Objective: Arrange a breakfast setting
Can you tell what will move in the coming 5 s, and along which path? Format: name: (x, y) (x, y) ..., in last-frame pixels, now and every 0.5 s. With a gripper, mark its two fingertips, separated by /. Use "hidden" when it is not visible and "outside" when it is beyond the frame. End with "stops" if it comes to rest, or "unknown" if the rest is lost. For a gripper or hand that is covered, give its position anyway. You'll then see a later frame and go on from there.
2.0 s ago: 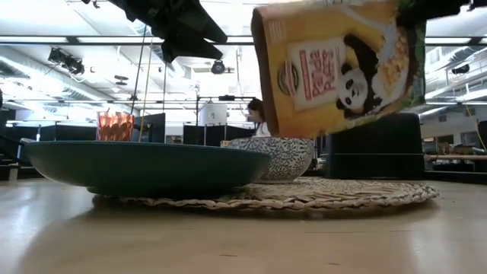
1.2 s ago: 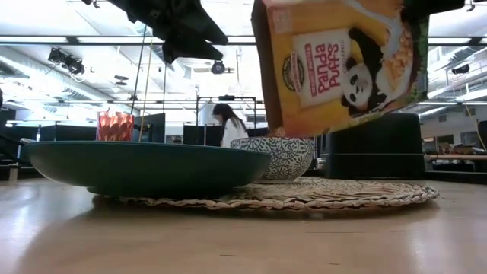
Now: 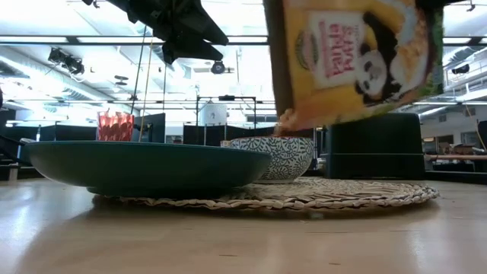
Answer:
yellow Panda Puffs cereal box: (354, 47) (351, 59) (343, 61) (336, 63) (344, 58) (343, 61) (346, 58) (358, 60) (367, 37) (366, 13) hidden
robot's left gripper: (222, 57)/(228, 43) (223, 57)/(228, 43) (229, 44)/(233, 28) (226, 49)/(229, 34) (226, 50)/(230, 36) (227, 49)/(231, 35) (227, 50)/(231, 35) (229, 44)/(233, 30) (220, 8)/outside outside outside
robot's right gripper: (416, 4)/(388, 12) (409, 16)/(385, 21) (386, 22)/(365, 26) (394, 19)/(371, 24) (411, 19)/(386, 25) (393, 16)/(372, 21) (406, 12)/(383, 19) (416, 19)/(393, 29) (420, 1)/(401, 16) outside outside

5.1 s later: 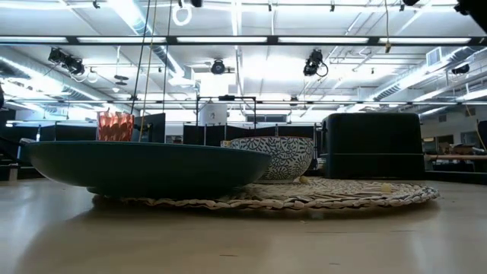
yellow Panda Puffs cereal box: hidden hidden hidden hidden hidden (297, 2) (265, 37) (242, 74) (241, 103) (241, 119) (242, 119)
robot's left gripper: outside outside outside outside outside outside outside (237, 101)/(240, 99) (238, 120)/(241, 120) (223, 123)/(233, 123) (198, 118)/(208, 116)
robot's right gripper: outside outside outside outside outside outside outside/(335, 18) (327, 38)/(329, 51) (327, 40)/(328, 54) (330, 31)/(327, 49) (334, 24)/(330, 46)

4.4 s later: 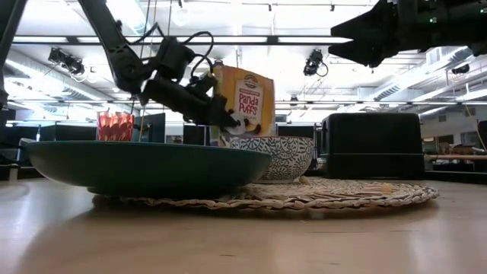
red translucent cup: (115, 145) (115, 145) (115, 145) (115, 145) (115, 145) (110, 144) (103, 136) (113, 100) (140, 60) (163, 47) (193, 41)
robot's left gripper: (227, 123)/(236, 123) (206, 118)/(215, 116) (169, 100)/(181, 97) (136, 98)/(148, 98) (123, 116)/(136, 119) (119, 128)/(126, 130) (116, 130)/(116, 130) (117, 85)/(117, 85) (139, 25)/(139, 24) outside (195, 2)/(195, 2)
robot's right gripper: (329, 33)/(327, 50) (334, 24)/(329, 46) (342, 9)/(334, 38) outside/(326, 20) outside/(316, 14) outside/(316, 18) outside/(315, 17) outside/(311, 25) (279, 15)/(272, 39) (213, 26)/(224, 46) (202, 57)/(212, 82)

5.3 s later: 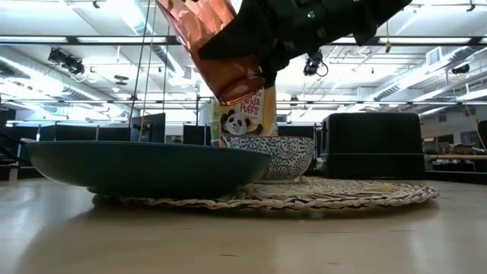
red translucent cup: (213, 41) (221, 40) (230, 38) (285, 66) (301, 103) (304, 116) (305, 124) (306, 132) stops
robot's left gripper: outside (206, 6)/(205, 4) outside outside outside outside outside outside outside (217, 48)/(219, 43) (230, 117)/(235, 117)
robot's right gripper: (200, 57)/(210, 82) (204, 67)/(212, 86) (214, 67)/(222, 85) (269, 88)/(278, 100) (292, 127)/(297, 132) (292, 142)/(295, 145) (288, 160)/(289, 162) (291, 162)/(291, 164) (306, 168)/(305, 169) (321, 170)/(318, 170) (336, 167)/(335, 165)

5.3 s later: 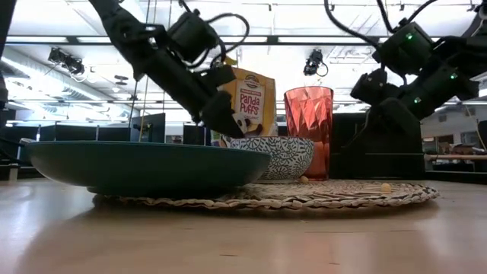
robot's left gripper: (239, 137)/(244, 138) (249, 150)/(254, 152) (248, 154)/(250, 156) (233, 144)/(234, 145) (188, 75)/(187, 63) outside outside outside stops
robot's right gripper: (340, 156)/(337, 158) (356, 176)/(348, 174) (356, 185)/(350, 182) (355, 185)/(350, 181) (348, 161)/(345, 161) (345, 140)/(341, 143) (351, 128)/(343, 132) (351, 125)/(341, 127) (353, 126)/(340, 125) (354, 127)/(340, 126) (357, 129)/(342, 128)

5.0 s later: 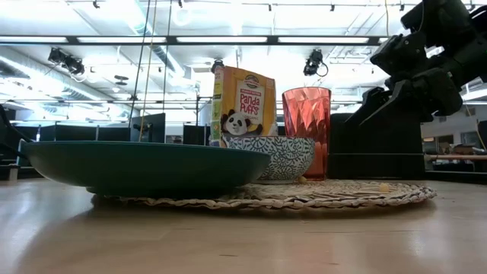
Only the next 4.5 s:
robot's right gripper: (357, 129)/(342, 128) (355, 125)/(340, 126) (356, 126)/(341, 127) (352, 126)/(341, 128) (331, 109)/(335, 112) (322, 101)/(333, 103) (322, 103)/(335, 108) stops

